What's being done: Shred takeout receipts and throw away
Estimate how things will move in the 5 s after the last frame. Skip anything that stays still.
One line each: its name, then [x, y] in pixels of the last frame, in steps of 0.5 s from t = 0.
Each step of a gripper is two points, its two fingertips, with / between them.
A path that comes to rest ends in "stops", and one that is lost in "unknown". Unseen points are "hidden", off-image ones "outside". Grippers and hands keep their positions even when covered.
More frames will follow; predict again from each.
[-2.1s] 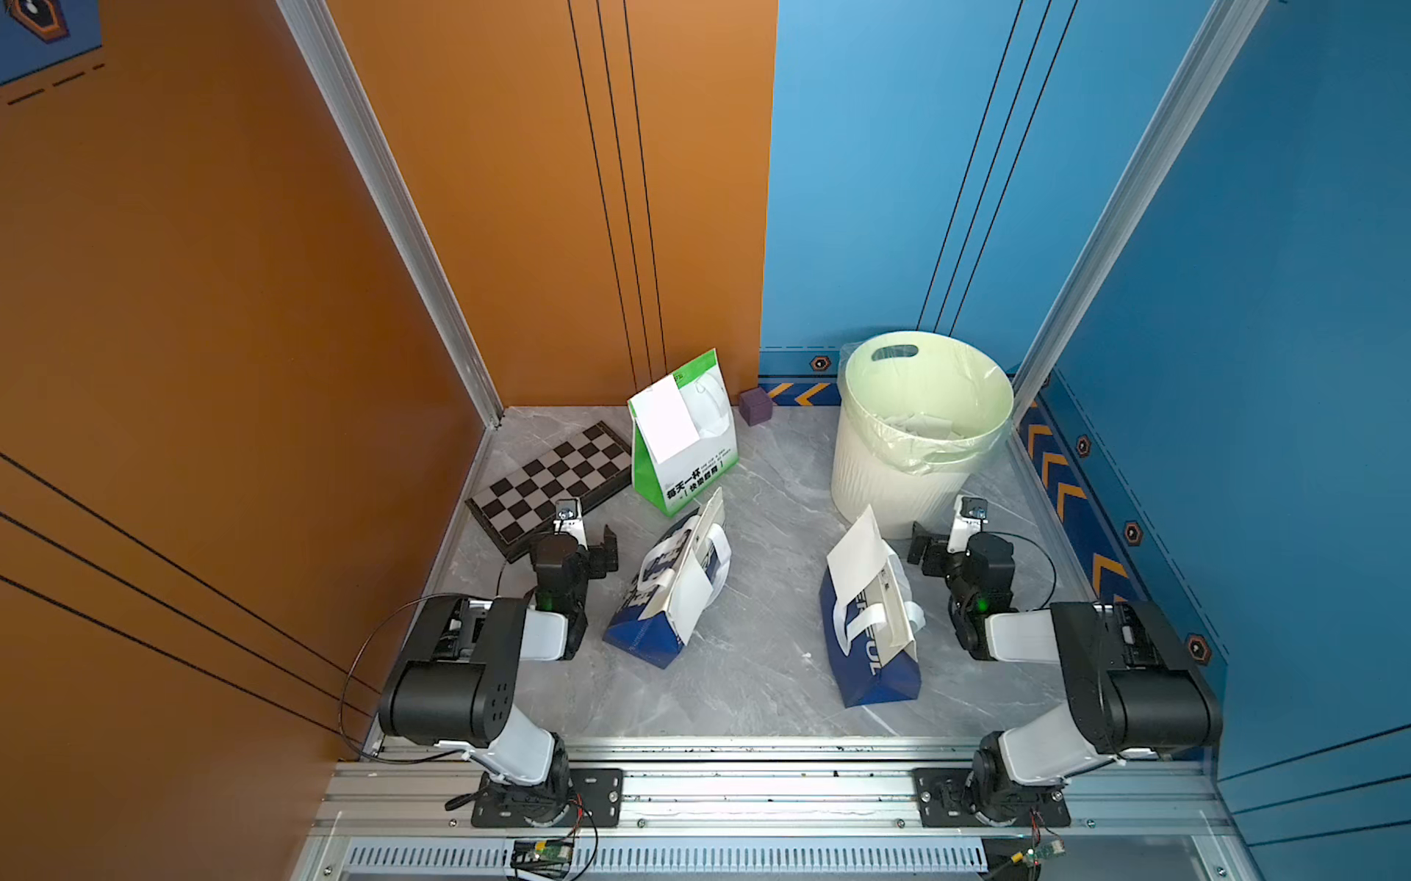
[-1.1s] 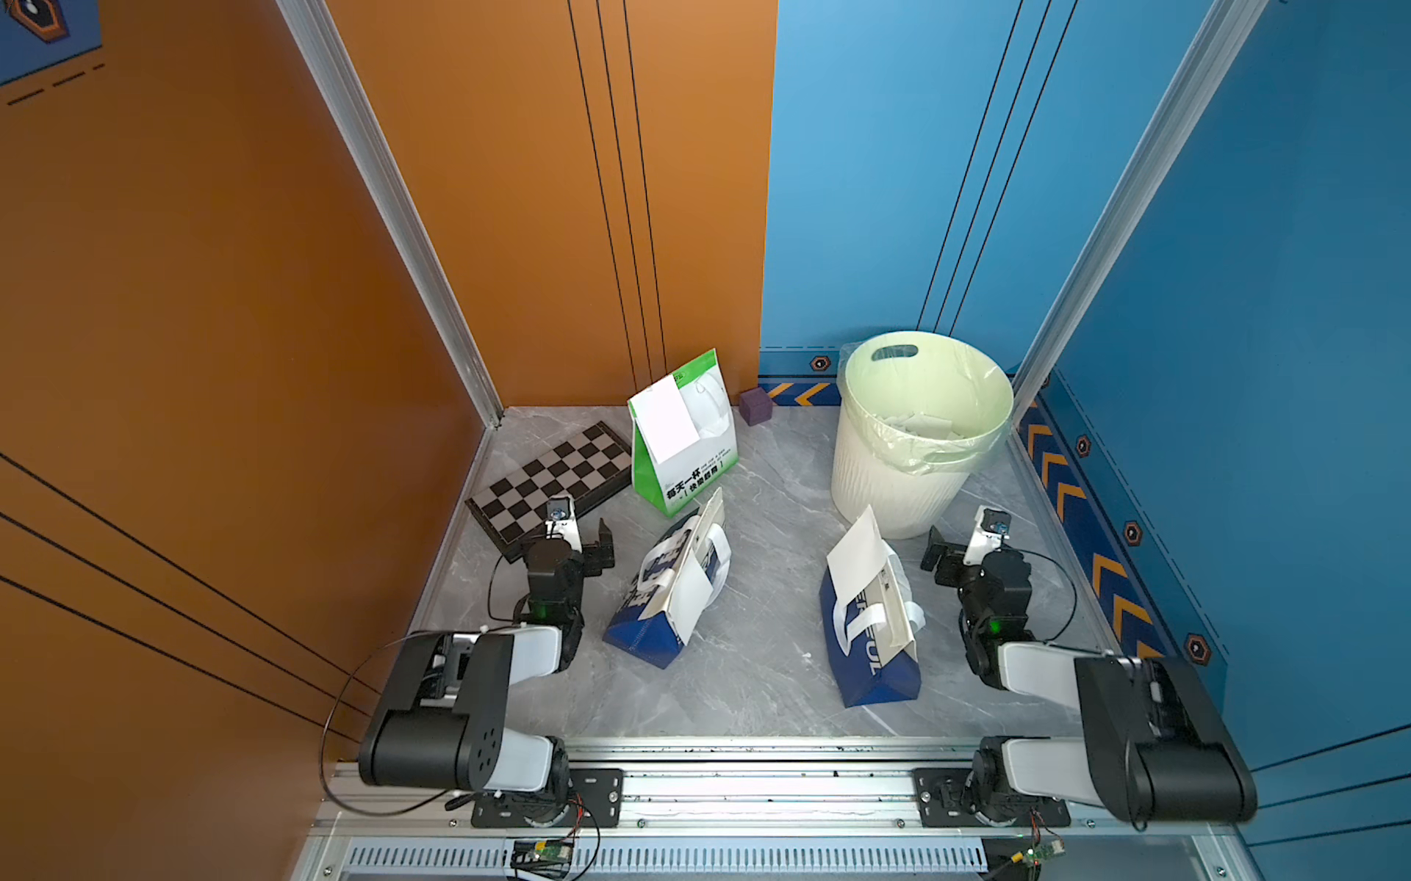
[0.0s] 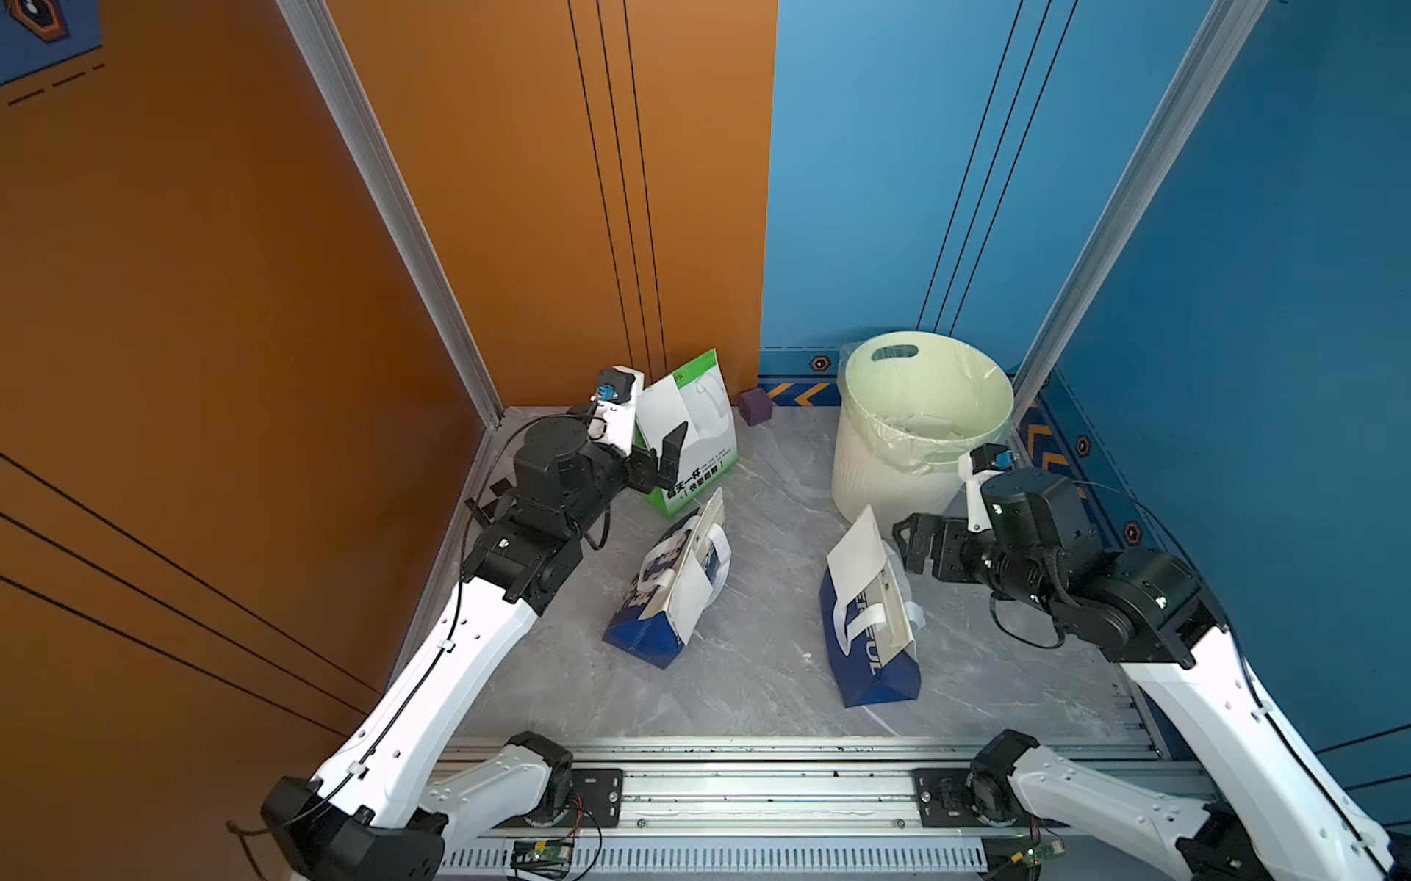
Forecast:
blue takeout bag with white lettering: [871, 621] [871, 621] [873, 623] [880, 623] [892, 618] [904, 600] [892, 591] [889, 583] [893, 581] [898, 584] [903, 587]
white paper receipt: [858, 553] [858, 553] [860, 551] [870, 549] [885, 543] [903, 521] [896, 508] stops
robot's left gripper: [622, 403]/[685, 426] [692, 399]/[751, 425] [697, 396]/[756, 422] [698, 396]/[757, 420] [728, 406]/[785, 437] [807, 483]/[852, 471] [833, 522]/[866, 485] [854, 512]/[875, 482] [857, 505]/[870, 485] stops
robot's right gripper: [897, 529]/[963, 535] [880, 610]/[949, 596] [893, 621]/[925, 616] [910, 615]/[911, 615] [929, 608]/[931, 608] [944, 593]/[946, 593] [936, 580]/[938, 580] [929, 571]/[931, 571] [934, 568]/[935, 568] stops

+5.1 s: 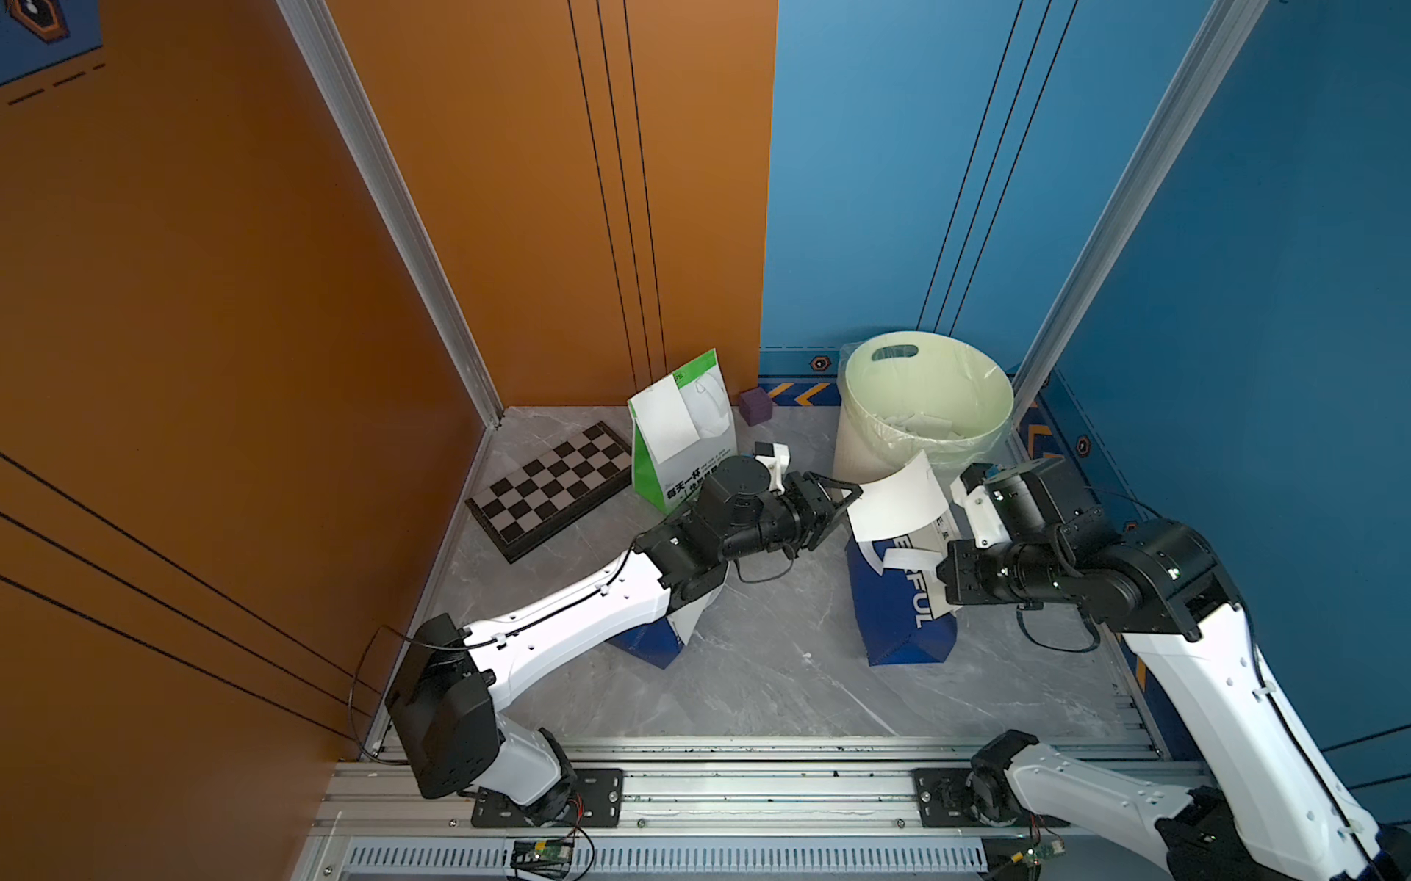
blue takeout bag with white lettering: [904, 588] [901, 591] [899, 594] [901, 599] [927, 602] [991, 589] [990, 585] [976, 581] stops
white paper receipt: [897, 500] [895, 499] [884, 498] [862, 486] [848, 452] [839, 448] [822, 443] [816, 446] [816, 457] [820, 465] [824, 470]
robot's left gripper: [848, 508]/[860, 489] [861, 496]/[866, 487] [856, 483]/[857, 482] [839, 467]/[839, 466] [823, 441]/[823, 441] [814, 438]/[814, 437] [799, 434]/[800, 434] [790, 433]/[790, 433] [797, 449]/[797, 449] stops
robot's right gripper: [940, 572]/[942, 572] [937, 575]/[938, 575] [938, 586]/[939, 585] [934, 591]/[936, 591] [952, 596]/[954, 596] [1029, 577]/[1031, 578] [1026, 580]/[1034, 584] [1017, 557]/[1087, 590] [987, 471]/[1052, 477] [849, 478]/[887, 462] [842, 463]/[850, 459]

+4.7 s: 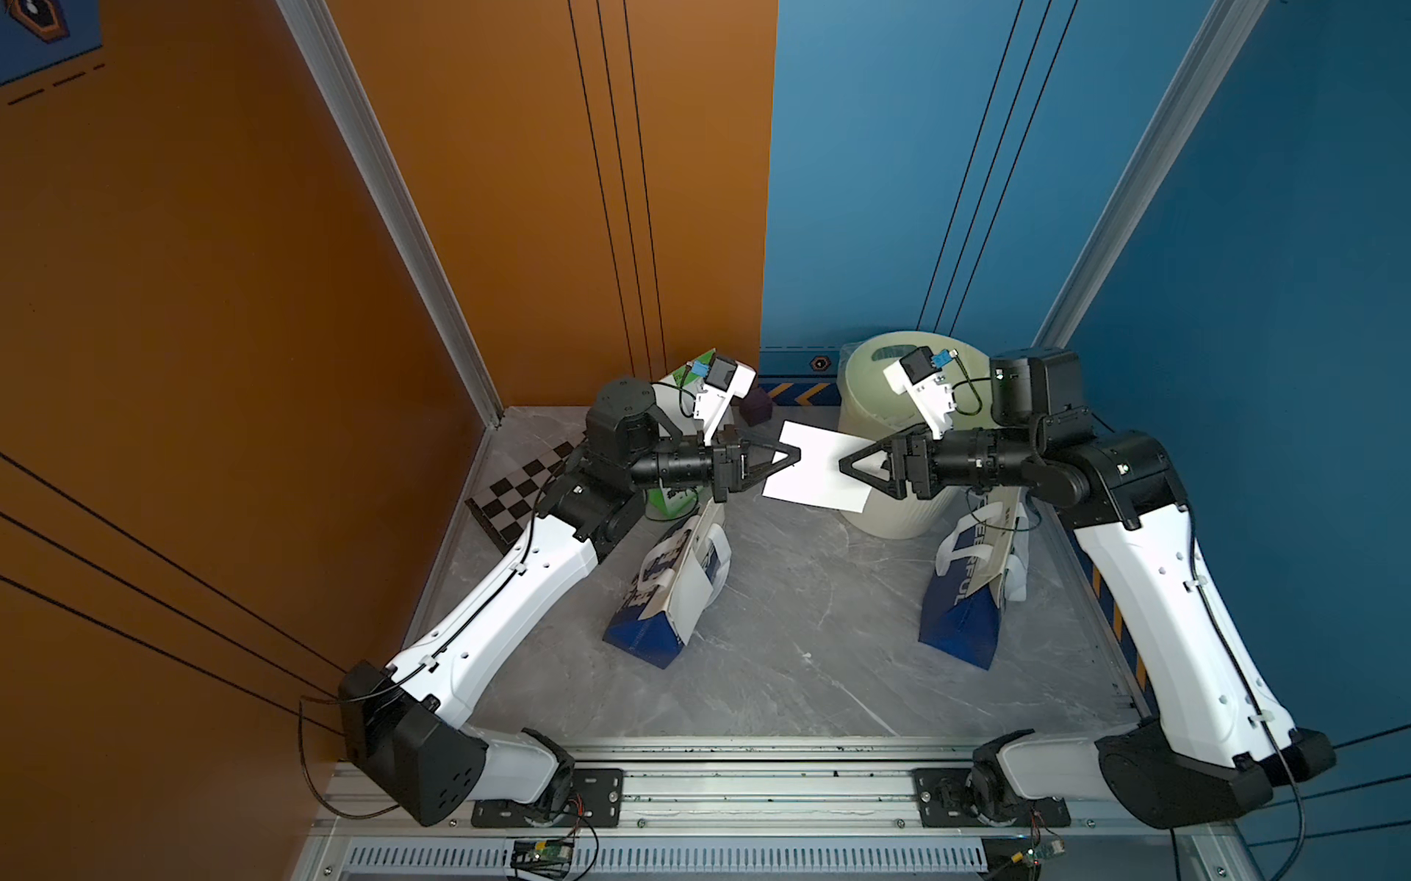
white paper receipt: [822, 467] [825, 474] [825, 478] [834, 494] [815, 523] [811, 529] [809, 529] [811, 532] [814, 500] [797, 463] [803, 460]
robot's left gripper: [798, 454]/[798, 454] [798, 456]/[798, 456] [794, 456]/[798, 462] [739, 438]/[757, 472] [786, 471]/[792, 510] [795, 499]/[798, 522] [802, 509]/[802, 510] [802, 508]/[802, 508] [795, 511]/[795, 511] [773, 461]/[774, 461] [792, 437]/[793, 437]
robot's right gripper: [842, 465]/[861, 456] [842, 459]/[846, 457] [843, 453]/[843, 453] [844, 475]/[845, 474] [815, 507]/[815, 506] [811, 510]/[811, 509] [810, 512]/[810, 511] [811, 504]/[812, 503] [829, 481]/[830, 481] [865, 466]/[866, 467] [969, 351]/[969, 351]

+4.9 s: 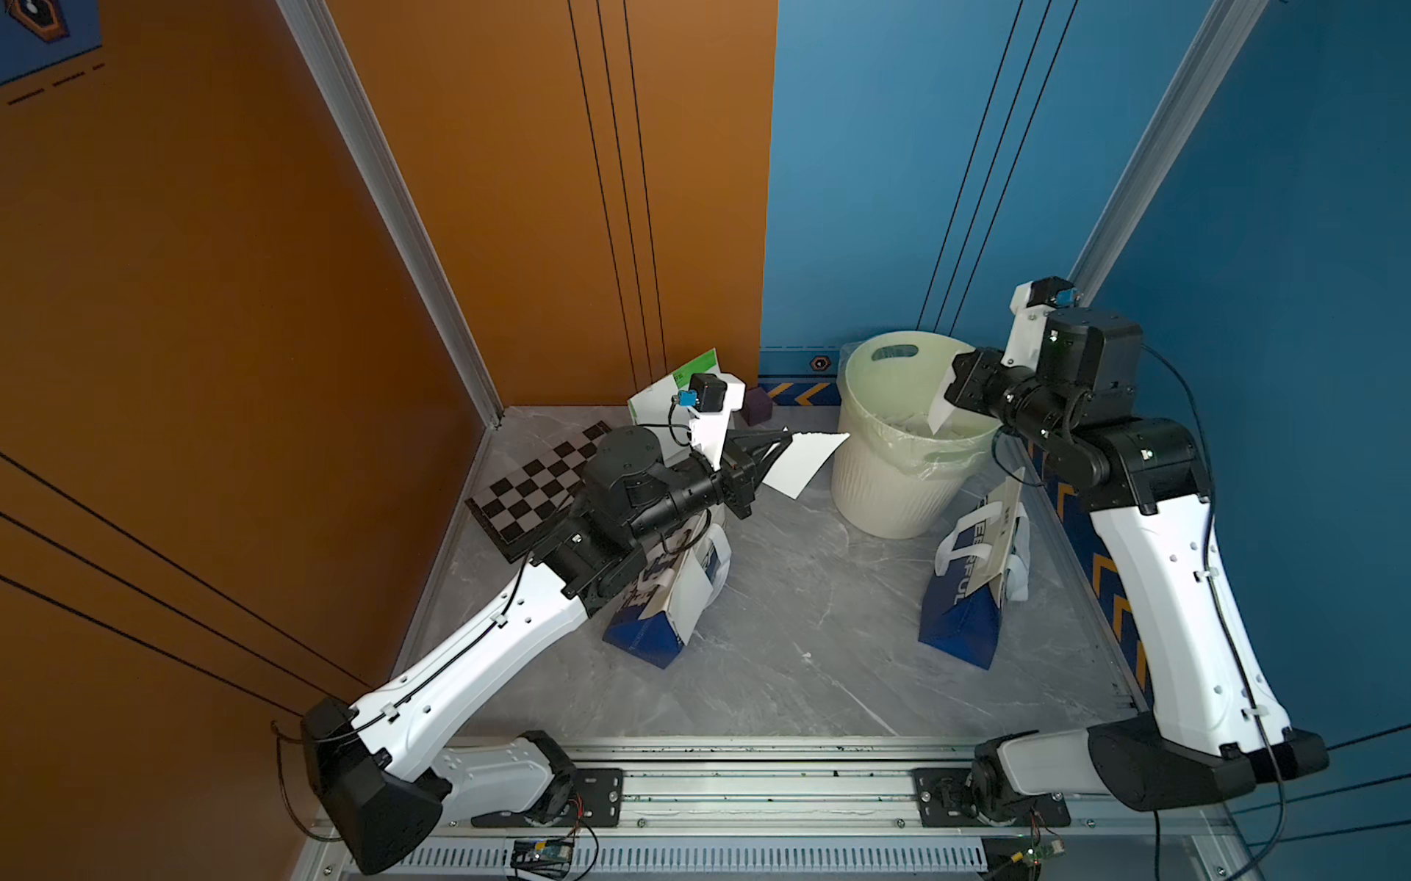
white paper receipt: [802, 460] [807, 458] [812, 446] [825, 460] [829, 468] [833, 469] [842, 473] [823, 511] [804, 518] [806, 513] [813, 507]
robot's left gripper: [790, 436]/[790, 437] [791, 430]/[792, 430] [785, 415]/[785, 416] [818, 430]/[818, 430] [820, 431]/[820, 431] [819, 434]/[819, 434] [766, 419]/[780, 432] [782, 465]/[789, 499] [793, 491]/[795, 508] [794, 502]/[794, 507] [798, 506]/[798, 507]
robot's right gripper: [956, 361]/[957, 361] [933, 368]/[951, 373] [922, 364]/[949, 369] [838, 443]/[855, 441] [836, 440]/[840, 440] [845, 439]/[845, 439] [852, 447]/[853, 446] [820, 496]/[820, 495] [804, 498]/[804, 498] stops

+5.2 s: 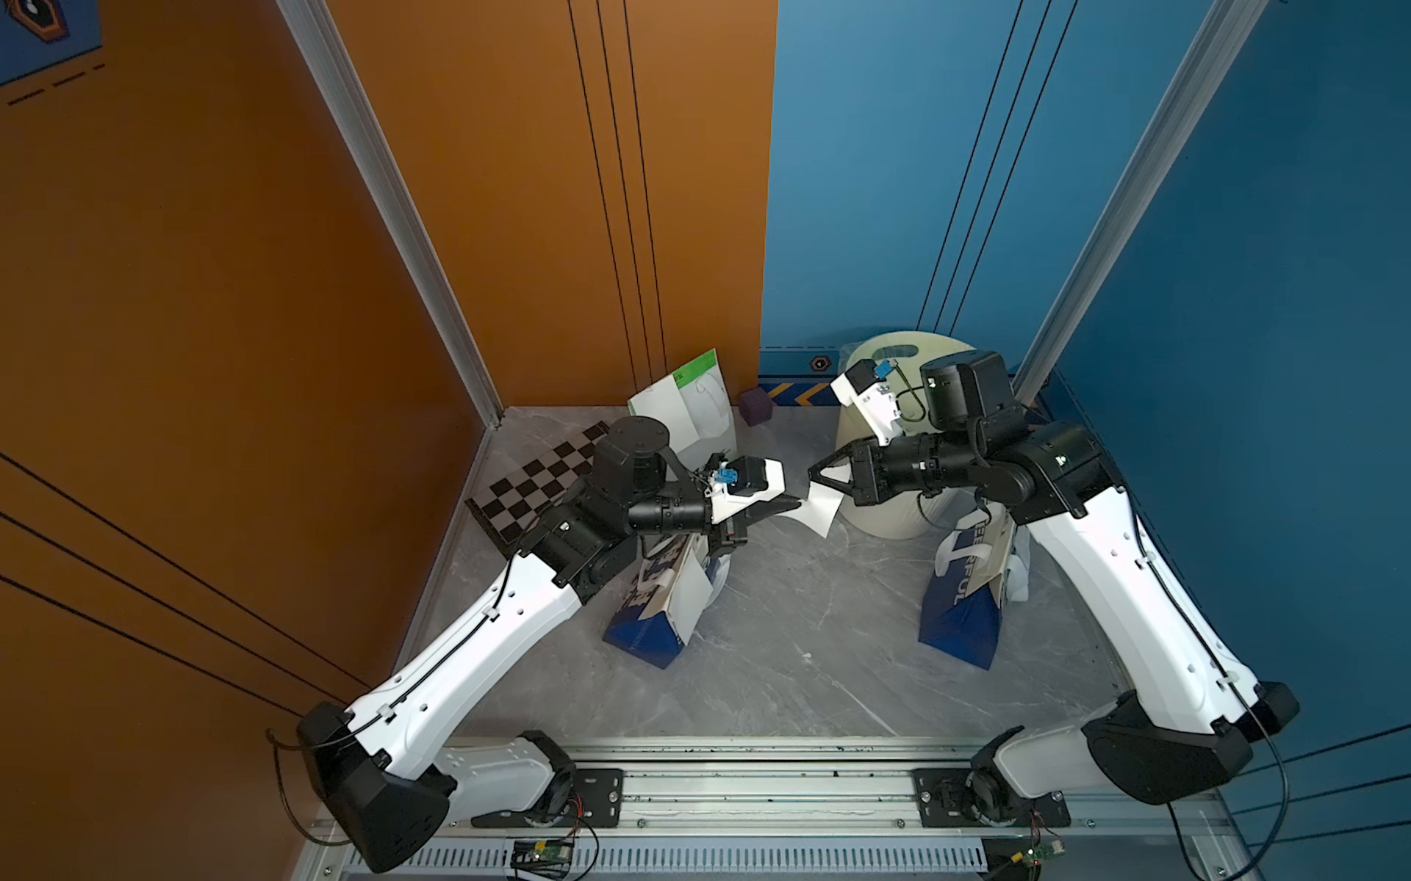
white paper receipt: [816, 504] [807, 459] [792, 431] [801, 445] [807, 443] [816, 432] [825, 423] hidden hidden hidden hidden
robot's left gripper: [798, 503]/[798, 504] [793, 443]/[793, 444] [791, 410]/[791, 410] [789, 428]/[789, 428] [799, 418]/[800, 418] [809, 408]/[809, 409] [806, 403]/[812, 406] [734, 409]/[758, 415] [671, 473]/[706, 479] [672, 501]/[709, 509] [701, 516]/[710, 518]
robot's right gripper: [811, 474]/[812, 474] [850, 466]/[850, 466] [964, 348]/[964, 349] [935, 369]/[969, 379] [896, 390]/[934, 388] [828, 451]/[855, 446] [829, 427]/[830, 427] [927, 377]/[928, 377] [915, 381]/[940, 386] [913, 391]/[954, 393] [907, 430]/[944, 431]

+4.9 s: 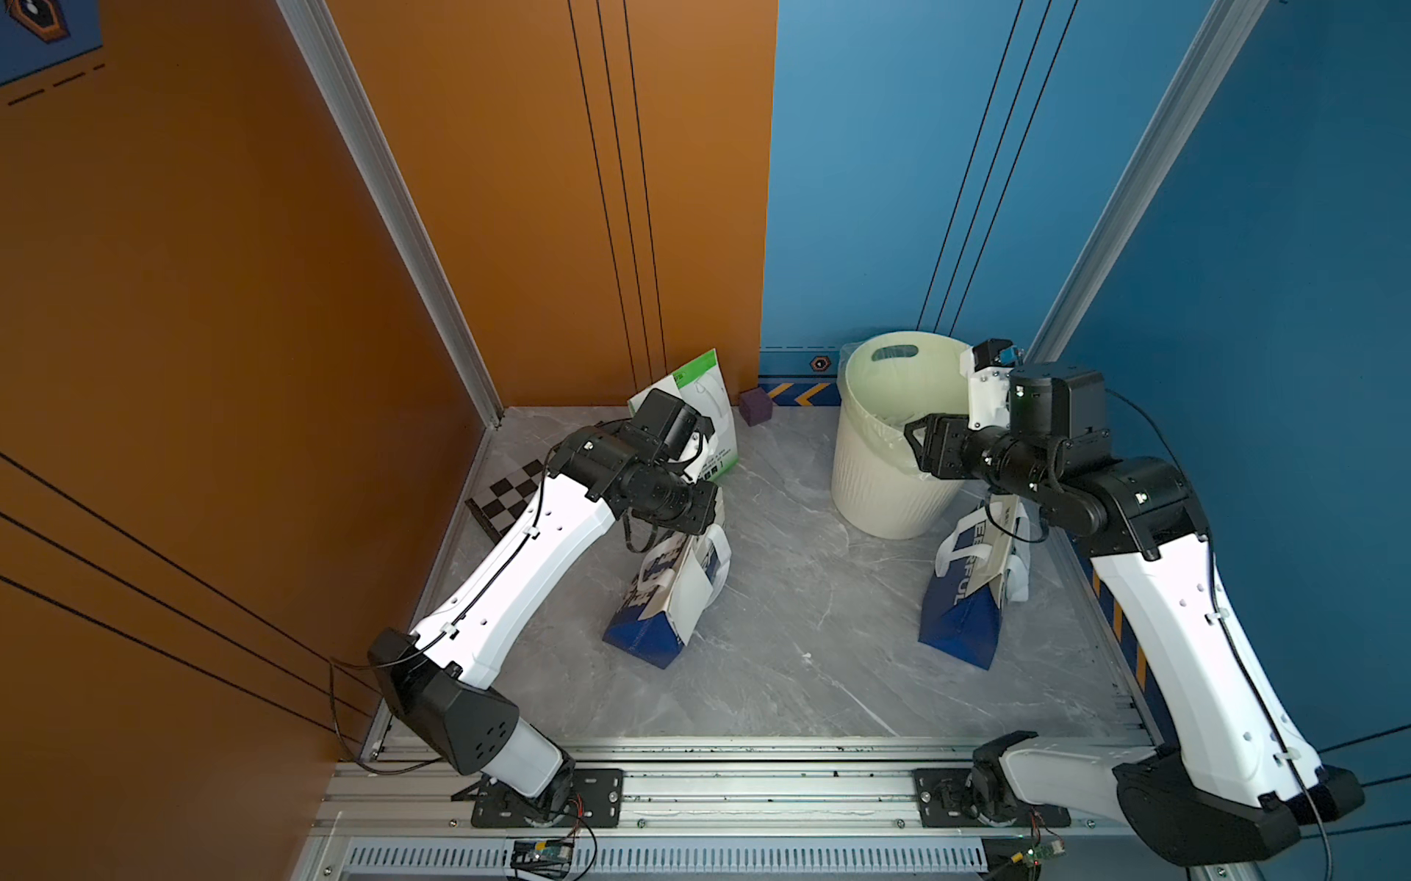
blue and white takeout bag: [670, 586] [708, 581] [734, 551] [752, 553] [754, 555] [747, 548] [745, 549] [737, 555] [729, 561] [733, 568] [745, 575]
white paper receipt: [688, 597] [701, 588] [721, 577] [733, 577] [736, 579] [734, 575] [737, 569] [773, 550] [810, 530] [837, 514] [849, 504]
robot's left gripper: [697, 515]/[712, 518] [714, 505]/[715, 505] [742, 491]/[743, 491] [757, 489]/[758, 490] [761, 491]/[761, 492] [750, 486]/[751, 486] [745, 484]/[746, 484] [719, 483]/[720, 483] [717, 486]/[718, 486] [723, 500]/[742, 500] [716, 469]/[749, 471]
robot's right gripper: [907, 429]/[946, 430] [844, 465]/[872, 460] [762, 580]/[779, 562] [750, 583]/[767, 555] [756, 583]/[767, 557] [757, 583]/[763, 570] [752, 585]/[754, 582] [759, 594]/[759, 593] [803, 584]/[804, 584] [845, 537]/[846, 536] [878, 516]/[878, 515]

